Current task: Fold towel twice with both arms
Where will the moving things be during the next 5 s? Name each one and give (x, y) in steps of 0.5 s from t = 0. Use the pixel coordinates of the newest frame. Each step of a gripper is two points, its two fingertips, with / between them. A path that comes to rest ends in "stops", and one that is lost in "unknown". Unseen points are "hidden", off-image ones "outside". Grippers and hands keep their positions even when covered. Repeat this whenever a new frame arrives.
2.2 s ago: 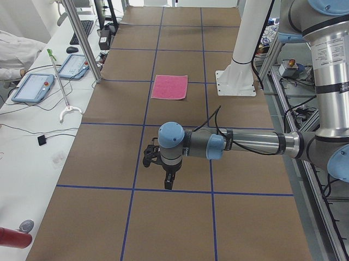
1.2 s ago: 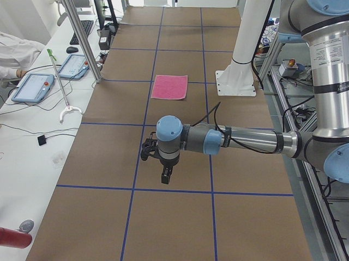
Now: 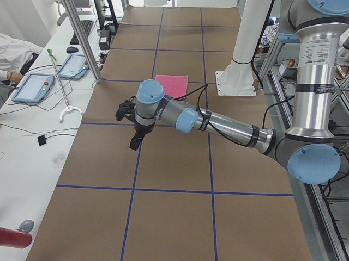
robot's left gripper: (135, 148)/(145, 132) (140, 131)/(148, 117) (155, 114)/(158, 99) (168, 103)/(167, 89) (179, 97)/(176, 84) (182, 98)/(178, 86) (182, 99)/(178, 89) (182, 99)/(179, 90) (184, 99)/(181, 91) (185, 99)/(183, 93) (184, 98)/(183, 95)
robot's right gripper: (170, 0)/outside (168, 5)/(167, 1) (167, 17)/(169, 16) (171, 32)/(176, 32) (178, 43)/(184, 45) (180, 52)/(186, 54) (182, 56)/(189, 57) stops

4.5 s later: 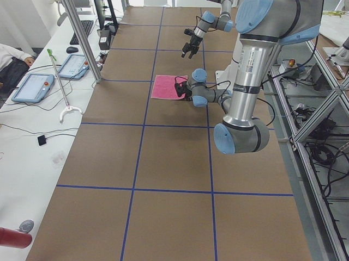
robot's right gripper: (183, 57)/(189, 58) (183, 57)/(189, 58) (183, 57)/(189, 58) (184, 60)/(190, 60) (183, 67)/(190, 67) (182, 72)/(189, 72) (182, 73)/(188, 74) (182, 76)/(187, 76) stops

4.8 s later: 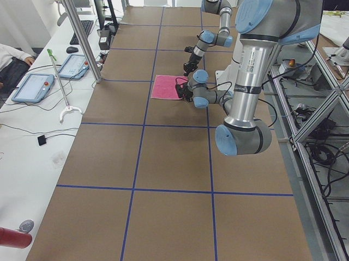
robot's left gripper: (184, 97)/(184, 97) (184, 96)/(184, 96) (185, 89)/(185, 89) (188, 82)/(188, 82) (187, 83)/(187, 83) (181, 83)/(181, 83) (175, 82)/(175, 82) (172, 84)/(172, 84) (169, 85)/(169, 85) (168, 87)/(168, 87) (167, 87)/(167, 87)
robot's right gripper: (184, 75)/(186, 75) (185, 73)/(185, 73) (186, 64)/(186, 64) (186, 62)/(186, 62) (183, 64)/(183, 64) (177, 65)/(177, 65) (176, 65)/(176, 65) (174, 65)/(174, 65) (170, 64)/(170, 64) stops

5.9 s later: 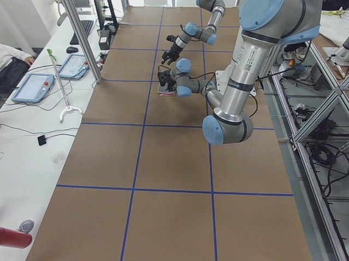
robot's left gripper: (167, 89)/(165, 83) (166, 90)/(164, 81) (170, 93)/(167, 82) (173, 95)/(169, 83) (174, 97)/(170, 86) (175, 96)/(172, 88) (175, 96)/(173, 89) (174, 95)/(173, 90) (174, 94)/(173, 91) stops
robot's right gripper: (163, 63)/(167, 64) (159, 61)/(167, 61) (154, 52)/(160, 49) (150, 38)/(154, 33) (151, 31)/(153, 26) stops

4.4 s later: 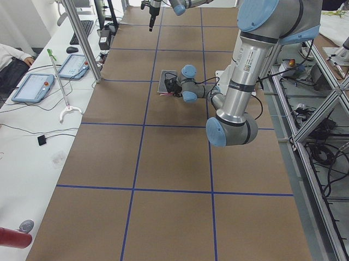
robot's left gripper: (174, 94)/(173, 91) (173, 92)/(173, 92) (175, 93)/(175, 93) (175, 93)/(175, 92) (173, 82)/(173, 82) (171, 73)/(171, 73) (172, 70)/(172, 70) (174, 69)/(174, 69) (175, 70)/(175, 68) (176, 73)/(175, 62) (170, 80)/(170, 69)

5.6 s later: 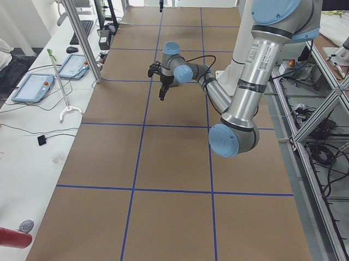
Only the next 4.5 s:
robot's left gripper: (162, 100)/(167, 90) (152, 126)/(161, 114) (147, 160)/(157, 145) (153, 186)/(162, 168) (159, 190)/(166, 171) (161, 188)/(168, 169) stops
robot's right gripper: (162, 12)/(161, 6) (173, 6)/(172, 1) (179, 4)/outside stops

